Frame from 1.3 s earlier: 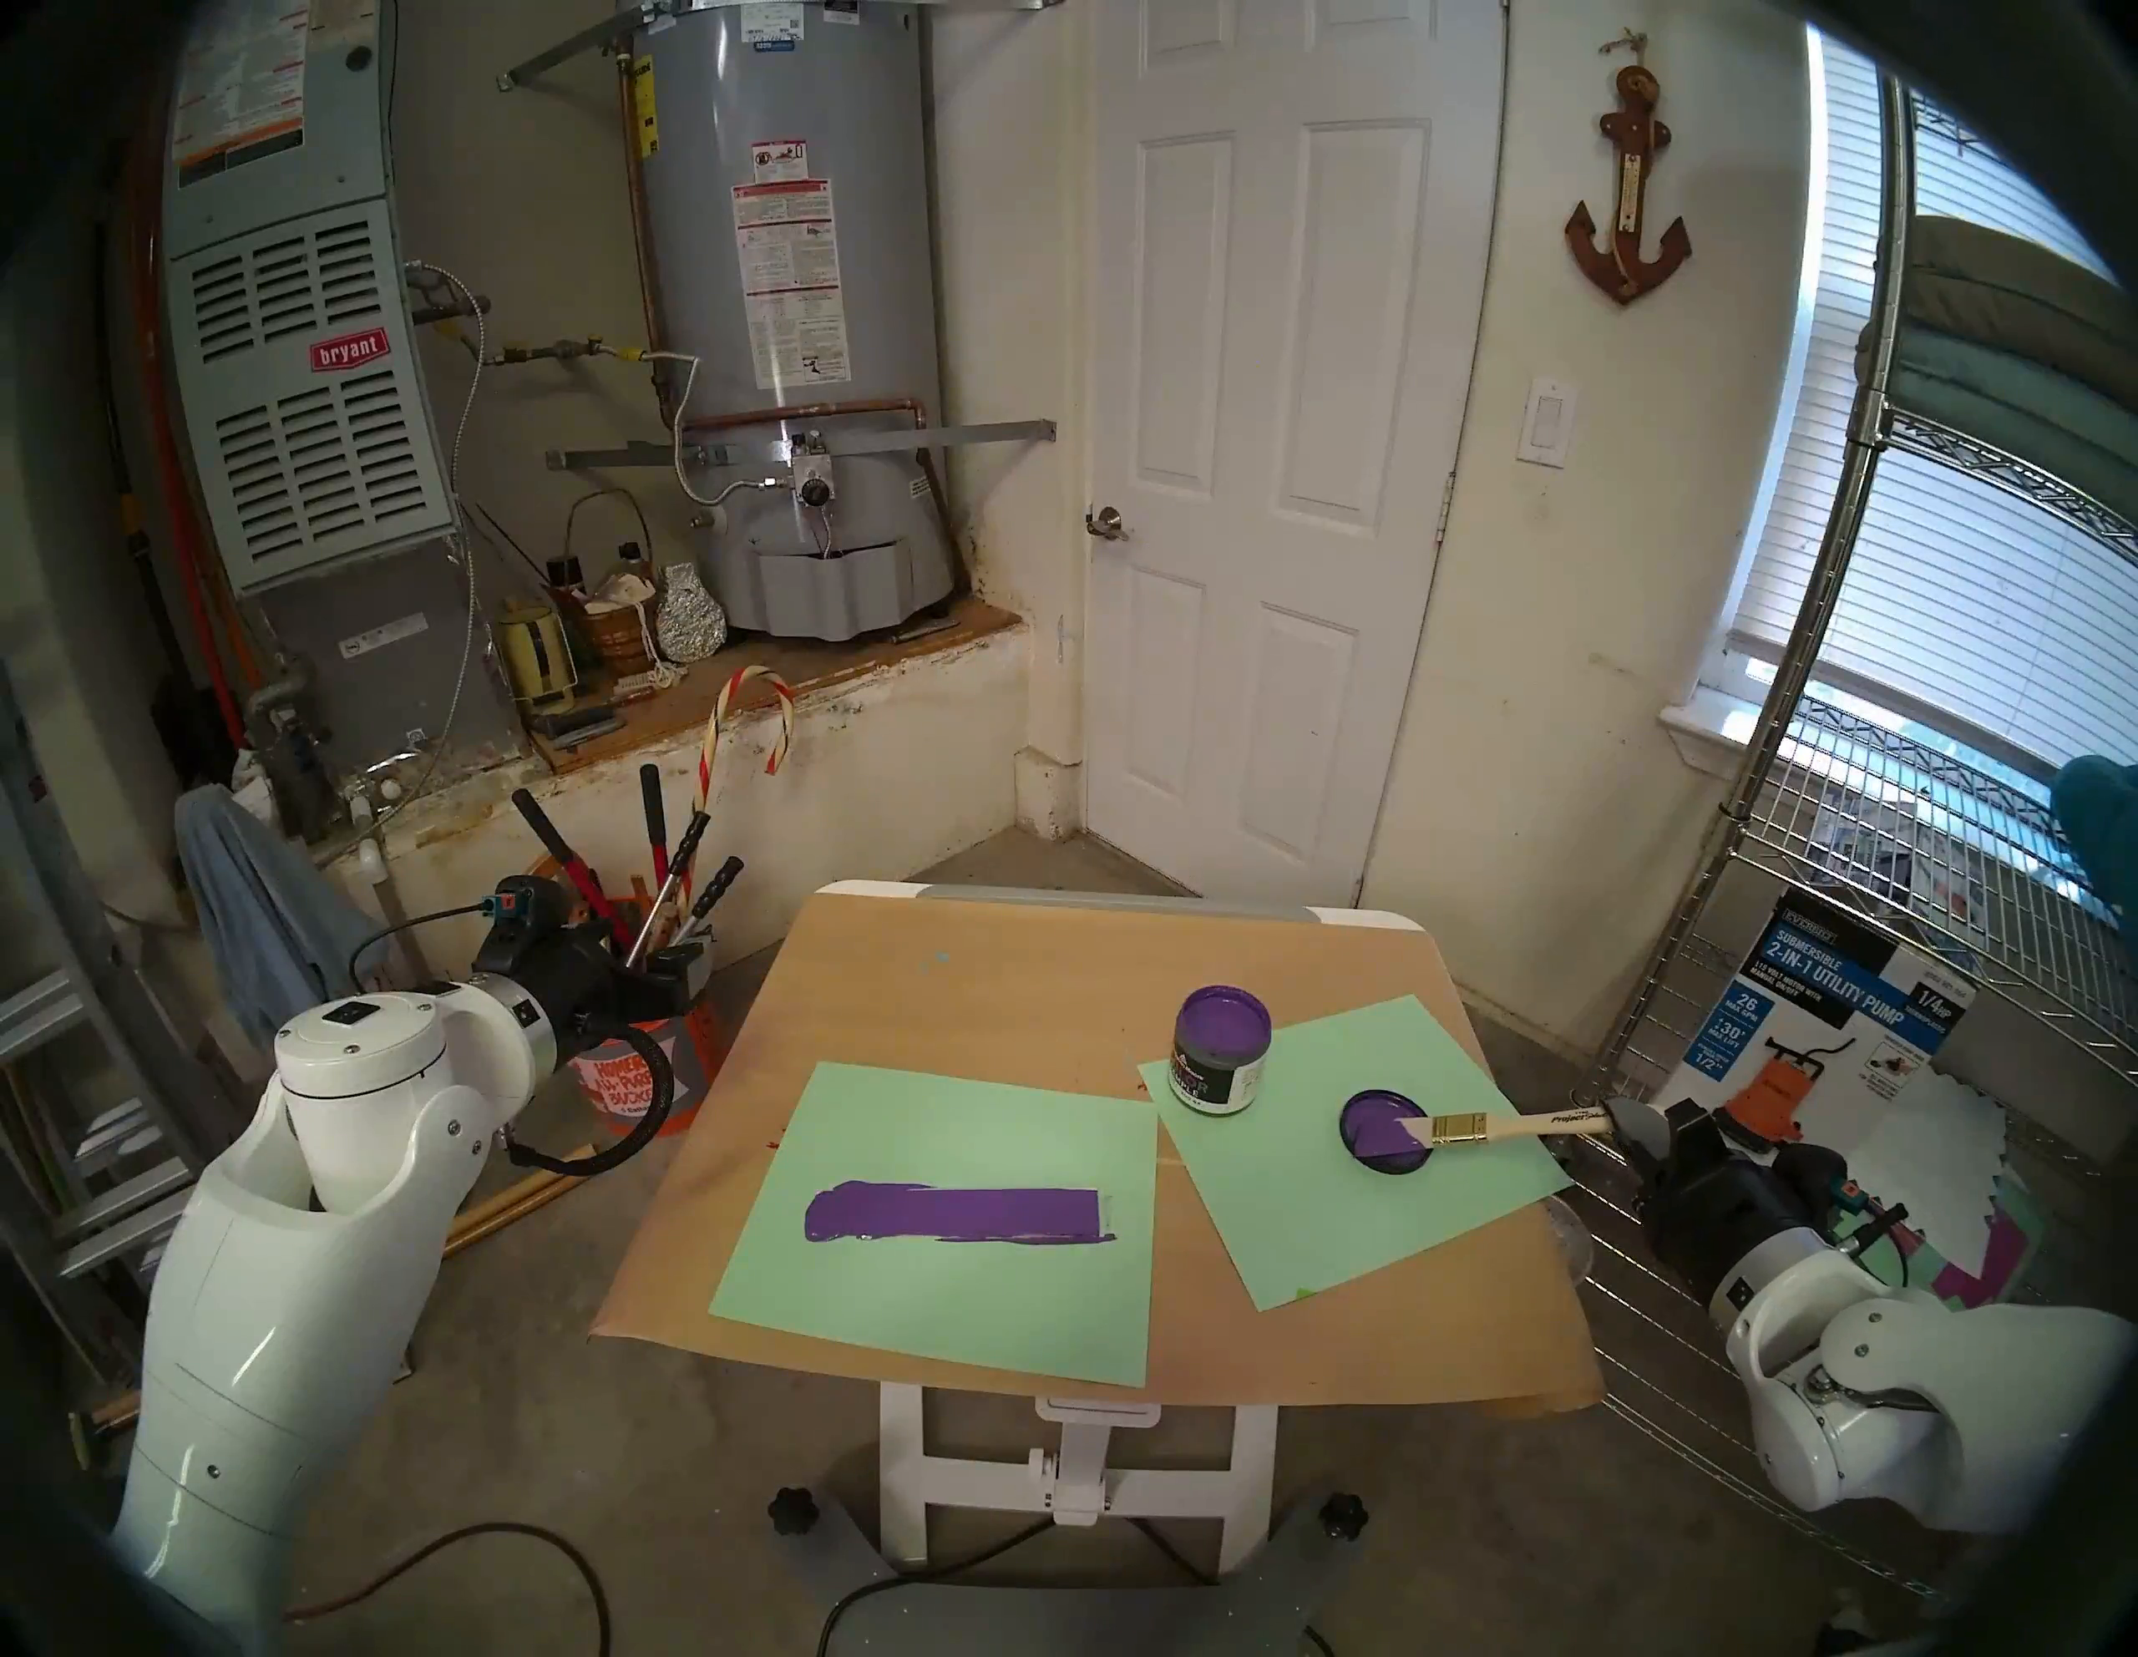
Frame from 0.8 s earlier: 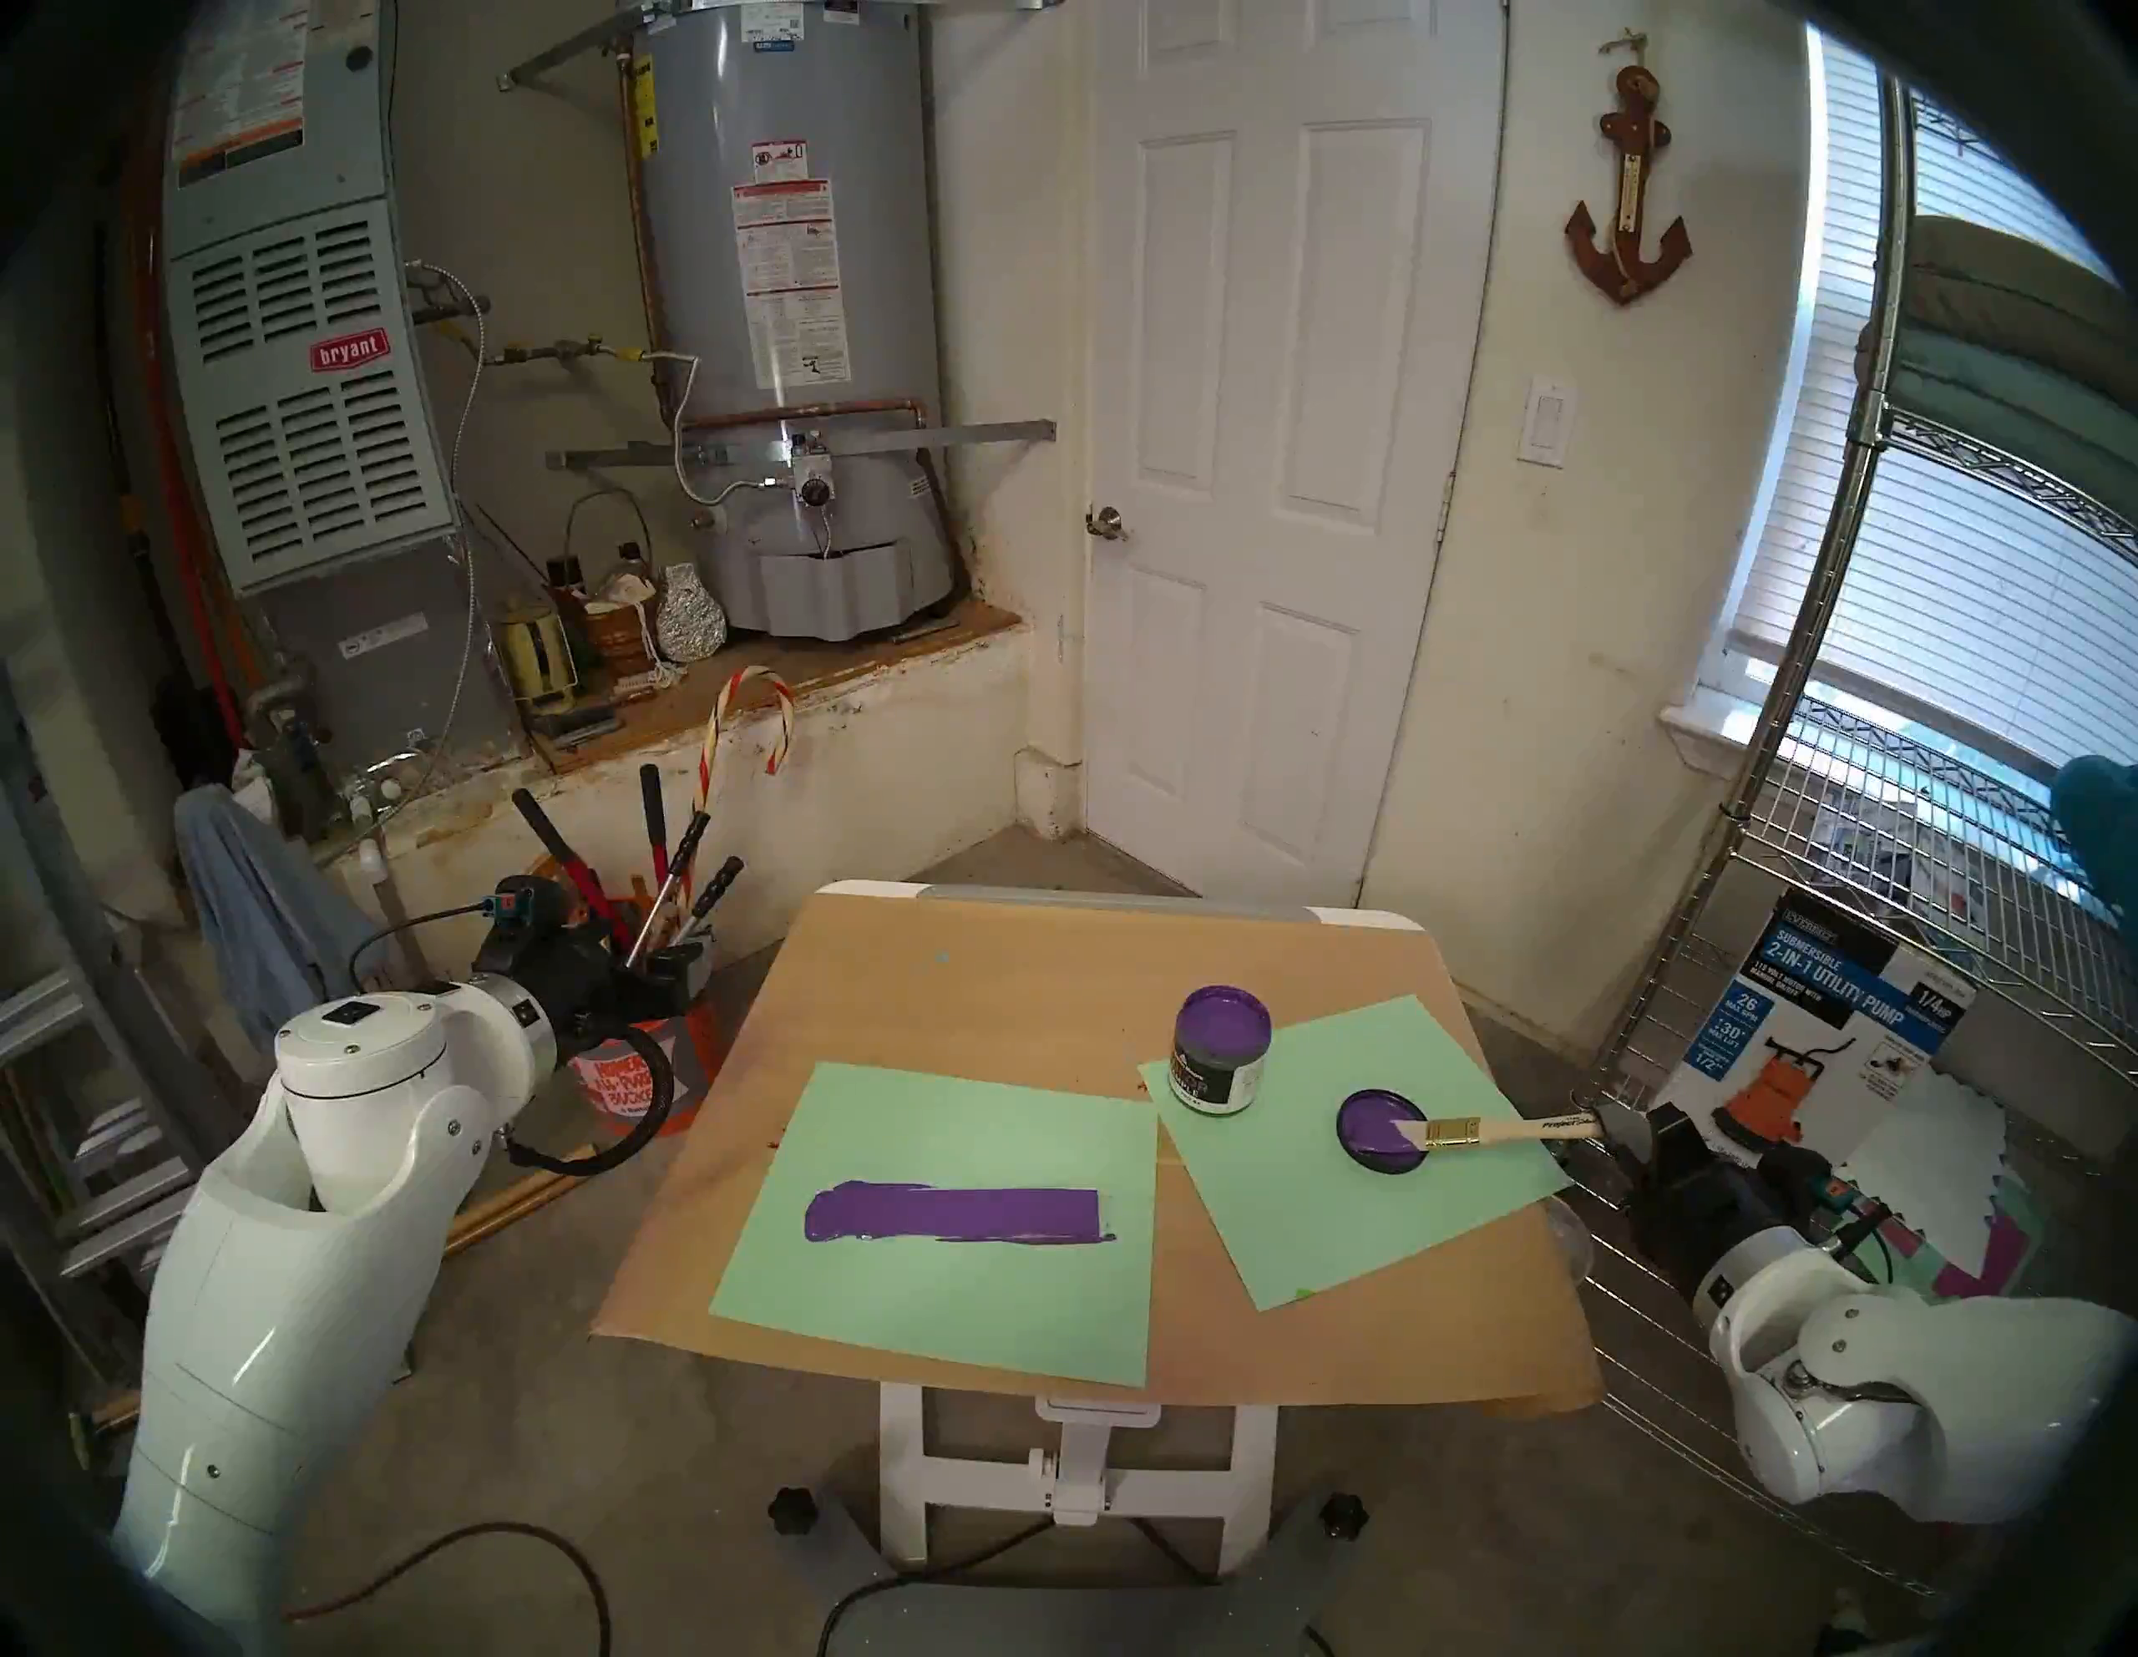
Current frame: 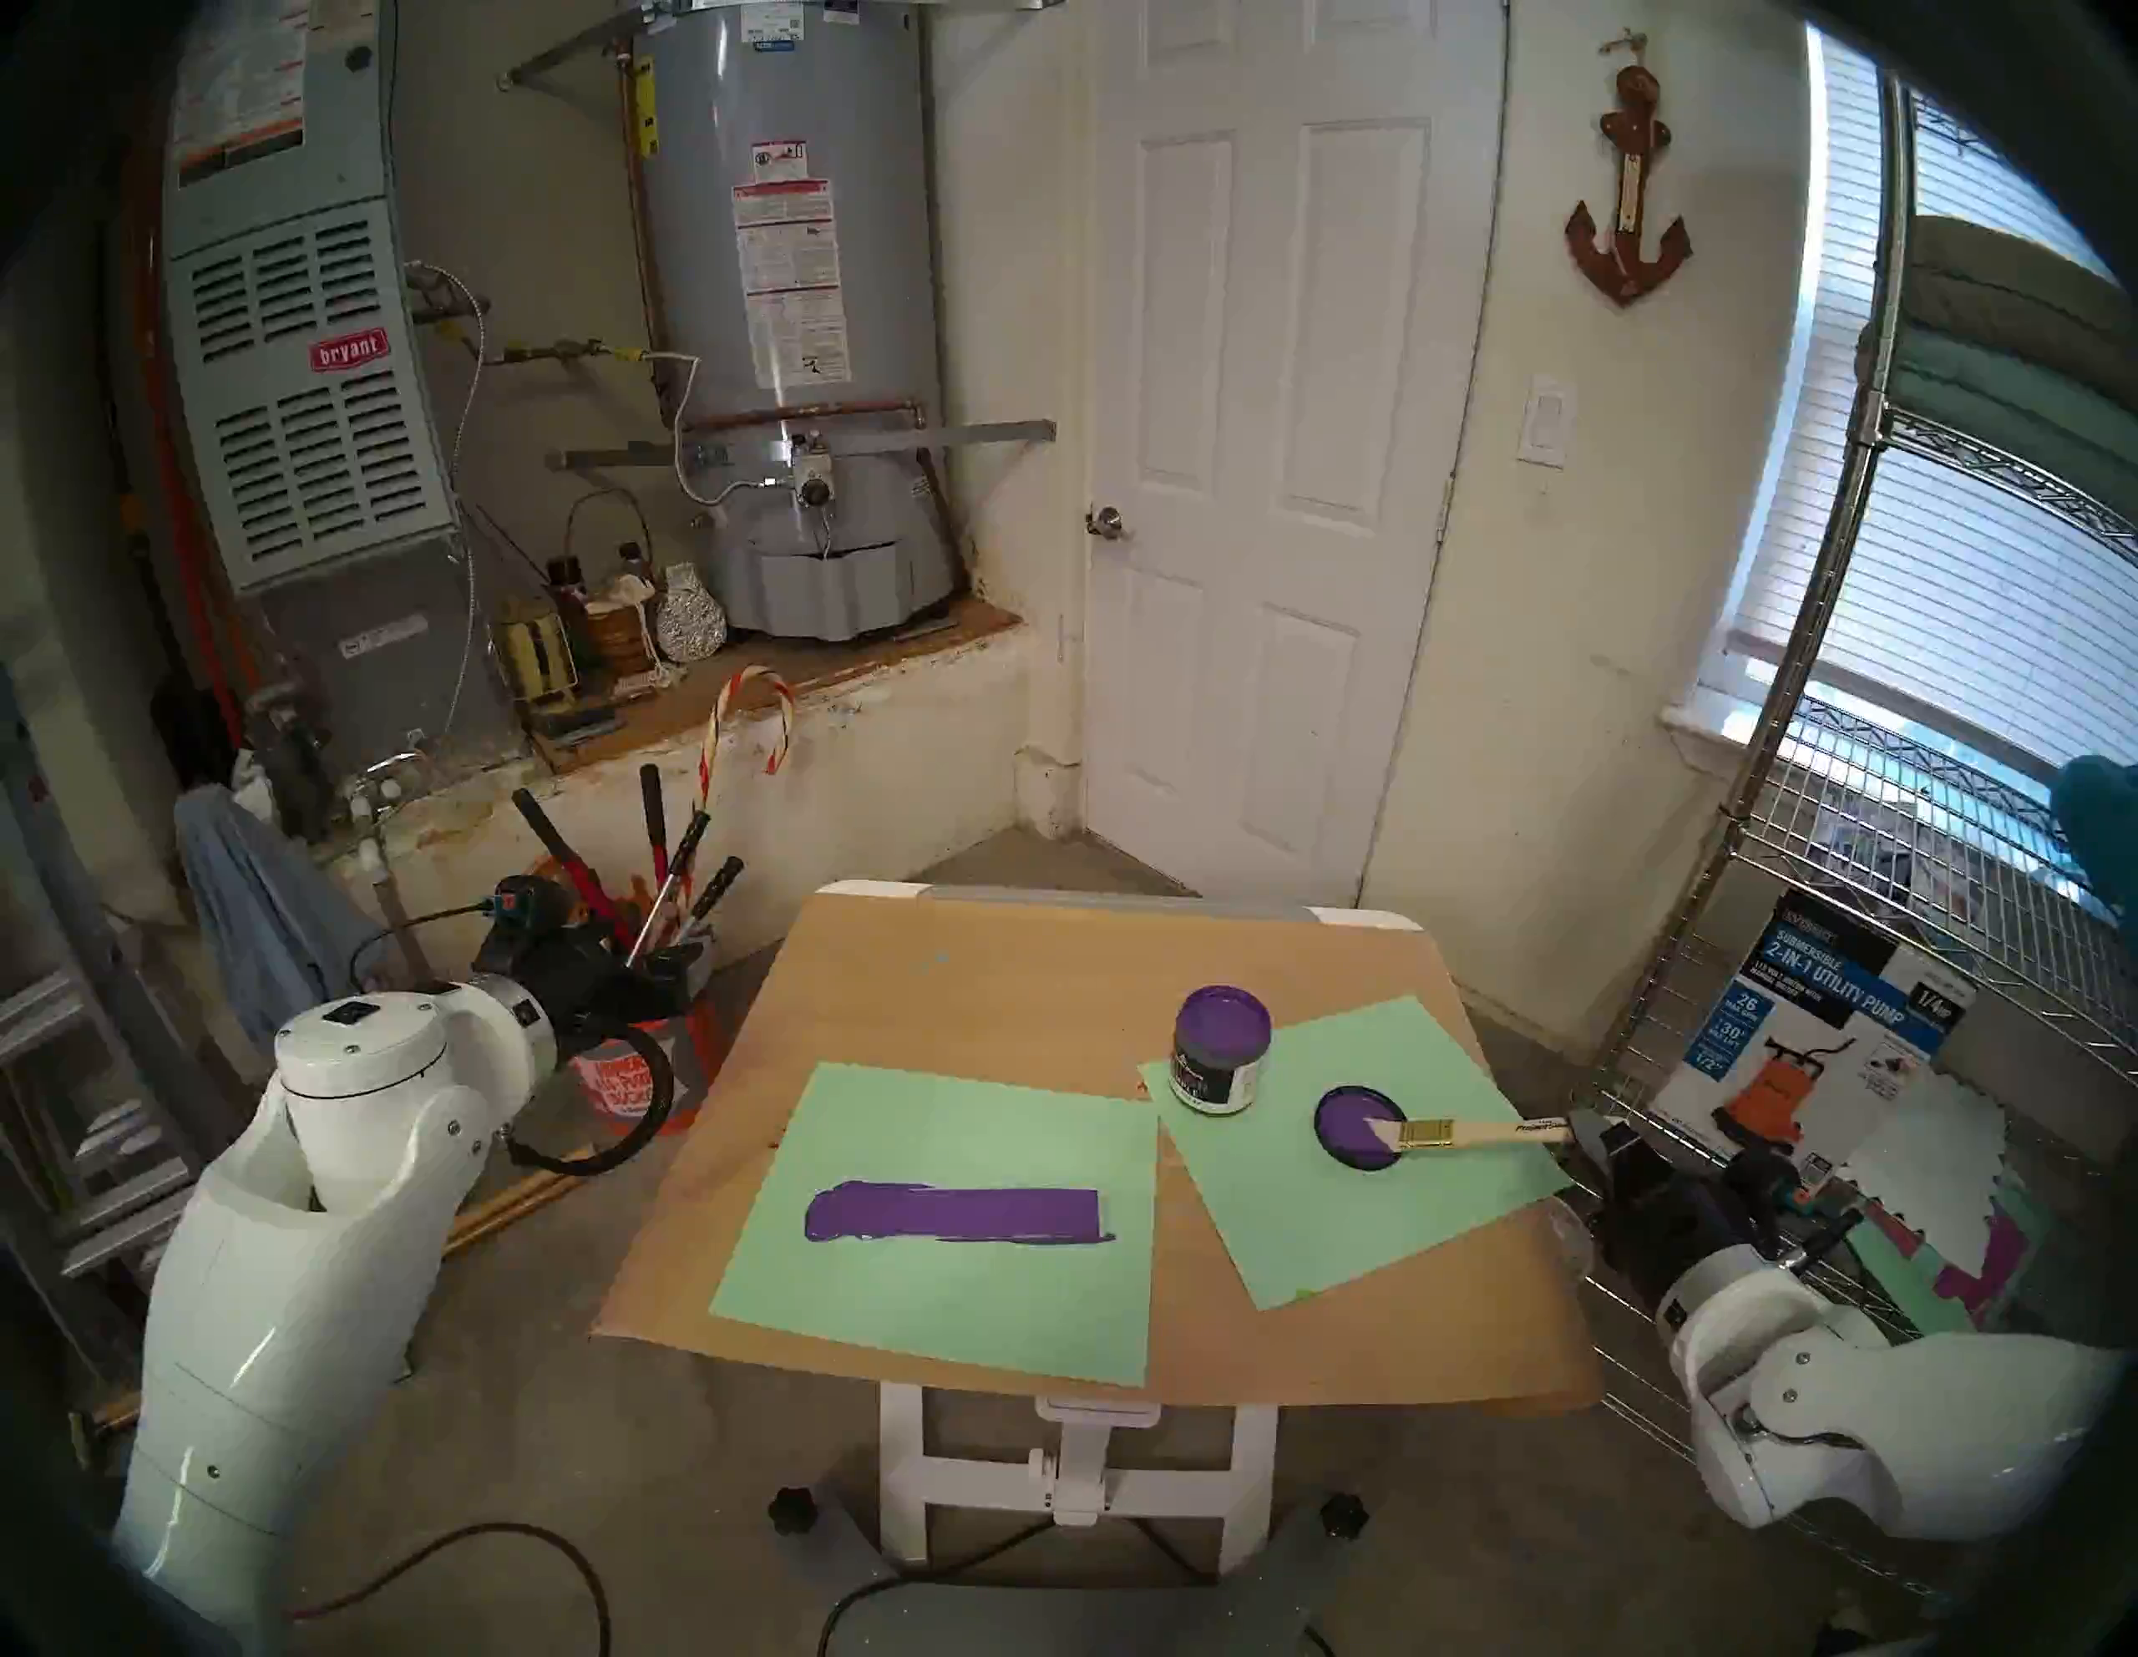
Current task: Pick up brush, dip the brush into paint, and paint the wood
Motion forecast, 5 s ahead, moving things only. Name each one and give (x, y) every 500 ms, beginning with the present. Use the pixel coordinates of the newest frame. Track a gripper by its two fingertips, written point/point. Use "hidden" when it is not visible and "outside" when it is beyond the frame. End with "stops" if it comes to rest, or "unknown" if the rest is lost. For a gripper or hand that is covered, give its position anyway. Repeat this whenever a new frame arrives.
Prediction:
robot's right gripper: (1565, 1113)/(1564, 1110) (1555, 1124)/(1549, 1114) (1565, 1132)/(1552, 1111) (1578, 1151)/(1544, 1093) (1601, 1175)/(1563, 1110) (1616, 1181)/(1579, 1115) (1676, 1103)/(1631, 1049) (1620, 974)/(1569, 935) (1569, 888)/(1505, 856) (1530, 828)/(1450, 805) (1505, 788)/(1417, 770)

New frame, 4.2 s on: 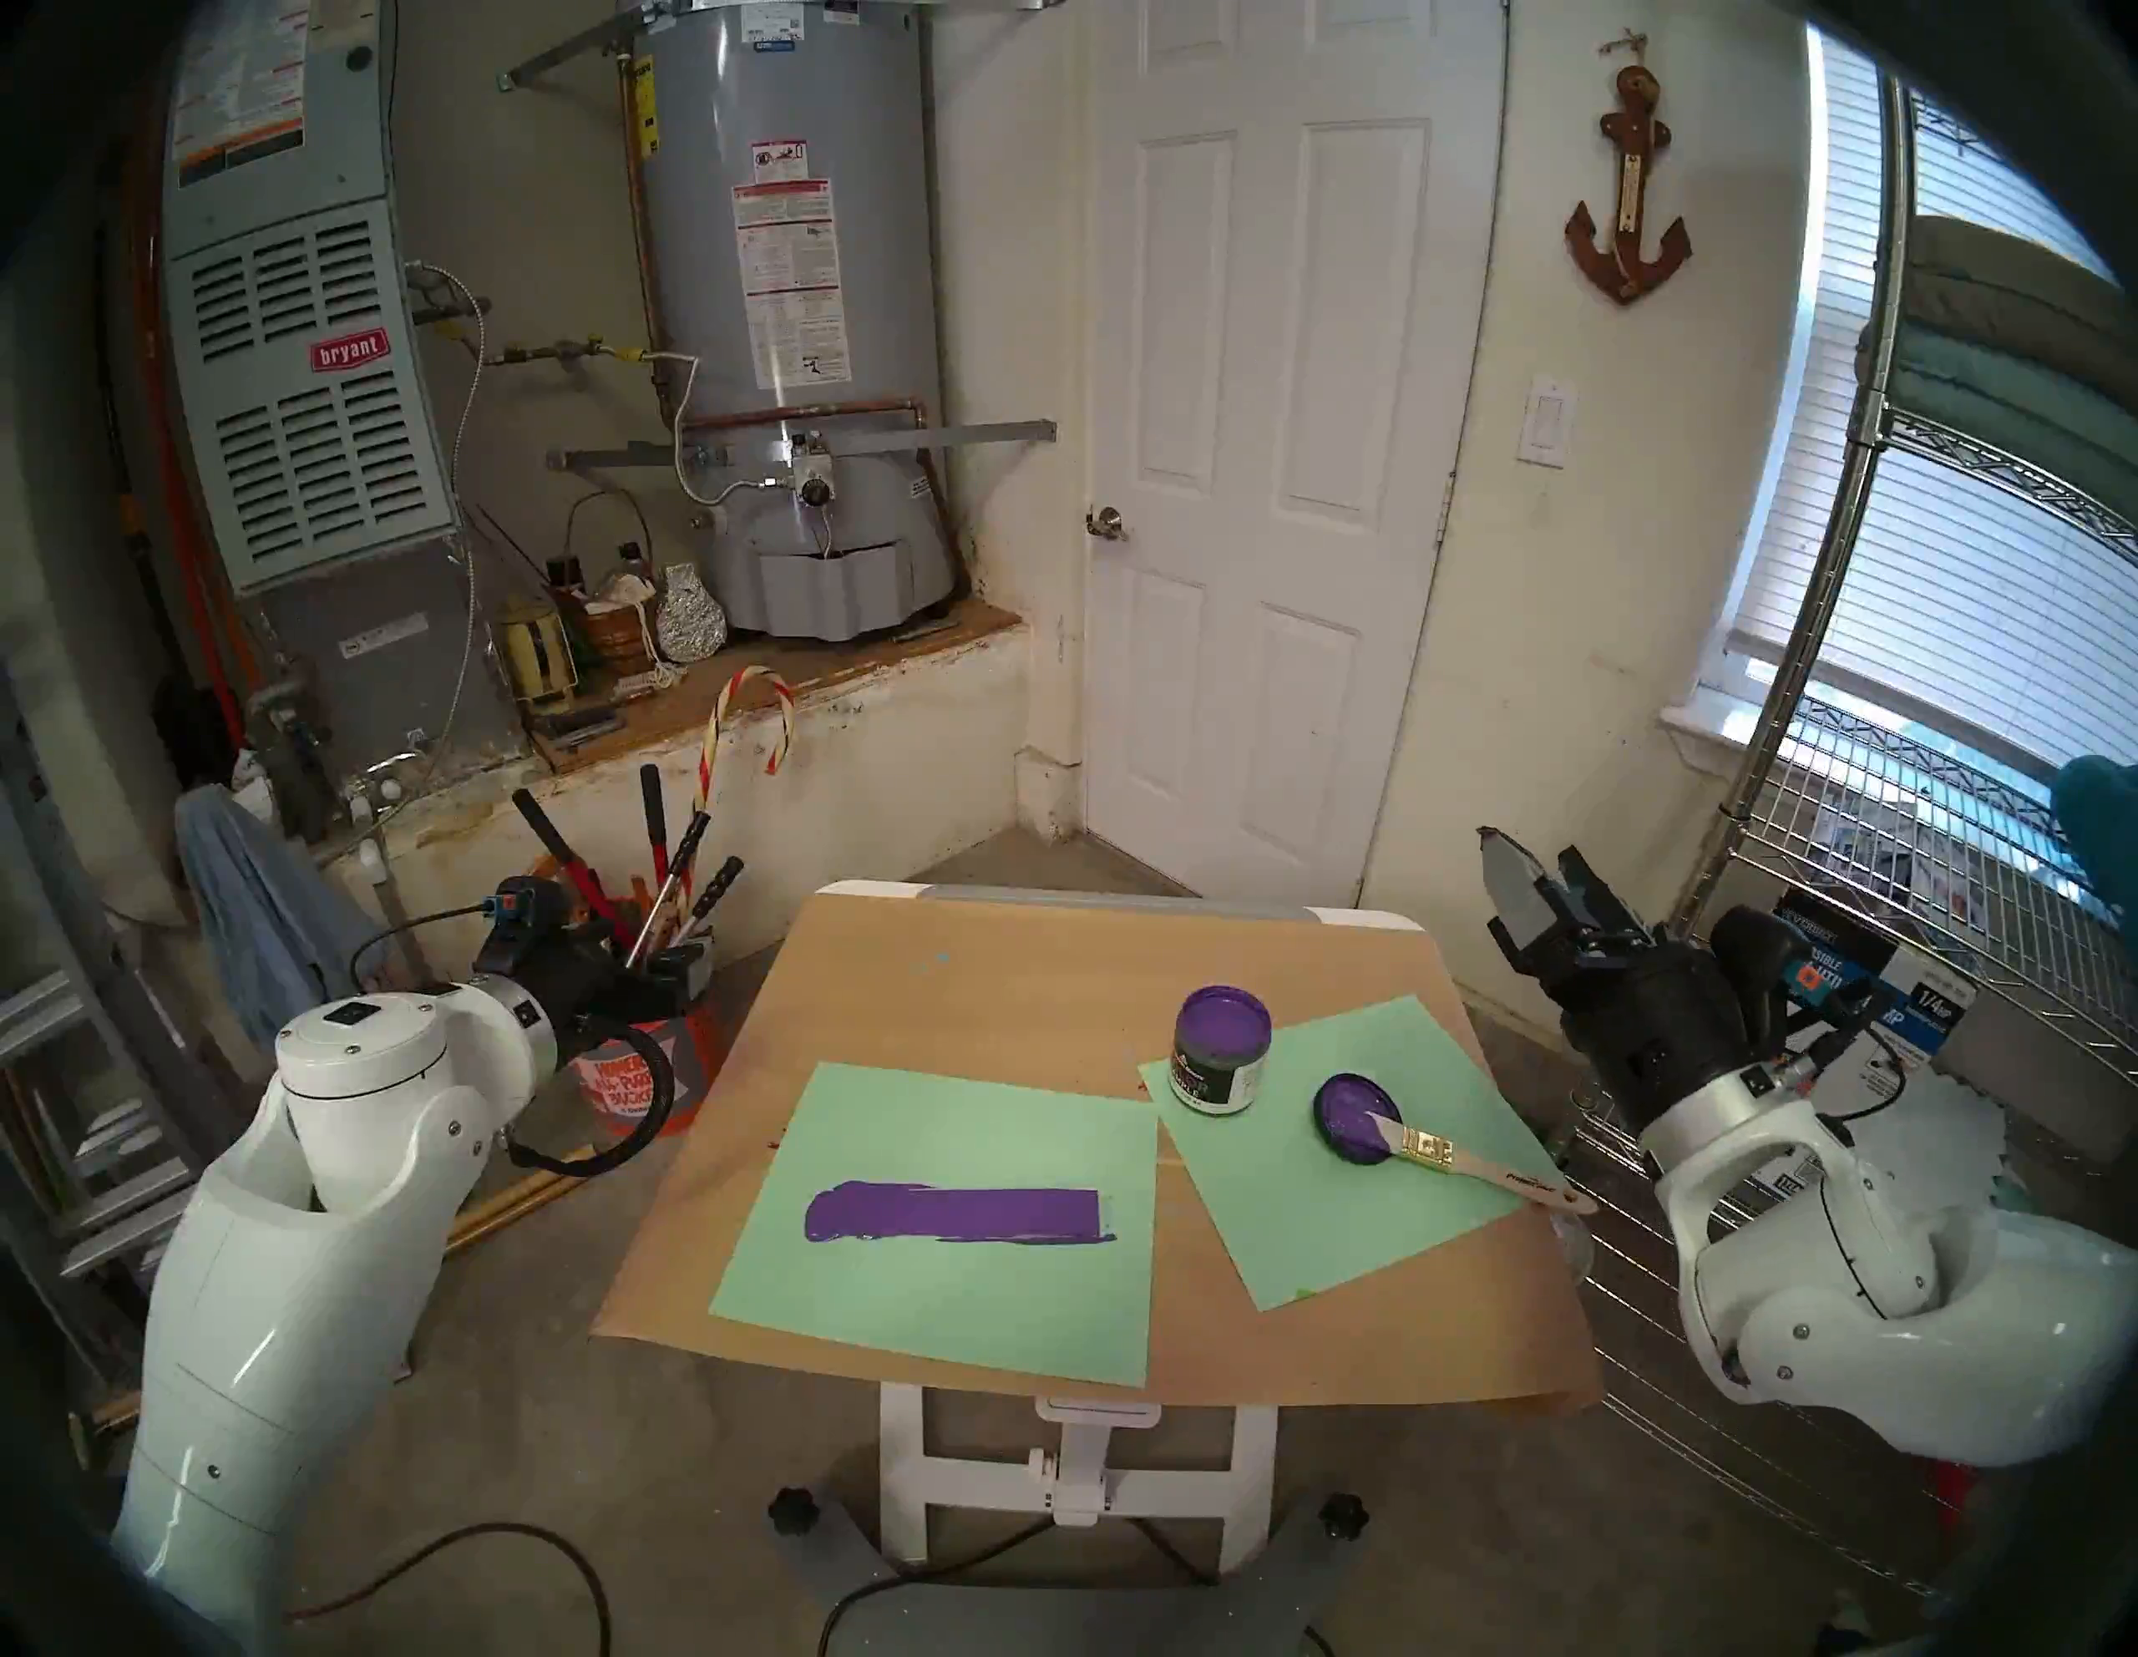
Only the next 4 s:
robot's right gripper: (1558, 858)/(1486, 829) (1517, 810)/(1433, 789) (1498, 781)/(1408, 764) (1474, 828)/(1383, 813) (1456, 862)/(1367, 843) (1419, 849)/(1328, 829) (1387, 817)/(1294, 798) (1475, 777)/(1379, 750) (1474, 801)/(1386, 782)

